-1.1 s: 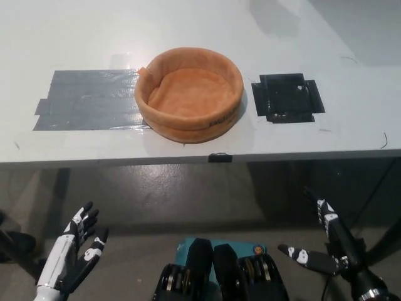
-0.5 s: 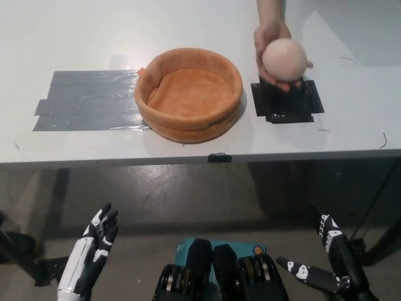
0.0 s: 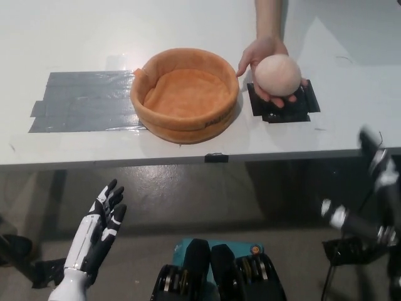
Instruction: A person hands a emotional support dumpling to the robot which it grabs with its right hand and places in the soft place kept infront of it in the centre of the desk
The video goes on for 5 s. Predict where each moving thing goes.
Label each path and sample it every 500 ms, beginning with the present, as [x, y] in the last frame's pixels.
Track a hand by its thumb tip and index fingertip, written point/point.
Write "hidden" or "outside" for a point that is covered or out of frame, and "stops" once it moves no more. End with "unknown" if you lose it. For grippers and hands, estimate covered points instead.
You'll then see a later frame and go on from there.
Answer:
pale pink plush dumpling: [278, 75] [290, 67] [293, 61] [291, 59] [293, 64] [296, 60] [311, 70] [309, 52] [250, 18] [197, 26] [186, 66]
left robot hand: [123, 206]/[115, 181] [121, 212]/[112, 187] [119, 215]/[111, 190] [118, 214]/[111, 190] [120, 214]/[112, 189] [121, 212]/[113, 187] [121, 211]/[113, 186] [121, 210]/[113, 185] [122, 208]/[114, 183] [124, 204]/[117, 179] [127, 200]/[121, 175]
right robot hand: [324, 207]/[363, 132] [300, 88]/[352, 20] [275, 60]/[304, 5] [271, 78]/[284, 17] [275, 90]/[289, 32] [275, 60]/[298, 36] [298, 58]/[328, 58] [305, 32]/[328, 45] [251, 7]/[268, 14] [191, 28]/[208, 15] [163, 71]/[183, 33]
human hand: [238, 75]/[268, 100] [247, 67]/[278, 93] [249, 61]/[281, 88] [247, 59]/[277, 91] [247, 61]/[274, 101] [245, 55]/[268, 93] [256, 36]/[276, 68] outside outside outside outside

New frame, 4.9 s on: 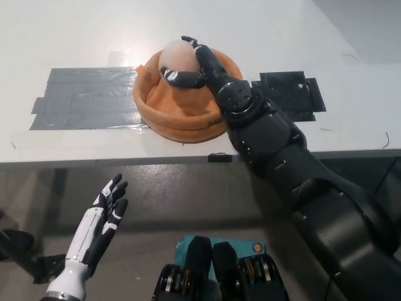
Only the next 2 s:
pale pink plush dumpling: [180, 61] [207, 84] [205, 89] [205, 89] [201, 90]
left robot hand: [126, 200]/[120, 175] [130, 199]/[122, 174] [132, 201]/[122, 174] [129, 202]/[123, 178] [130, 208]/[121, 185]
right robot hand: [162, 70]/[183, 38] [164, 75]/[182, 15] [177, 20]/[224, 0] [226, 117]/[247, 41] [284, 209]/[323, 156]

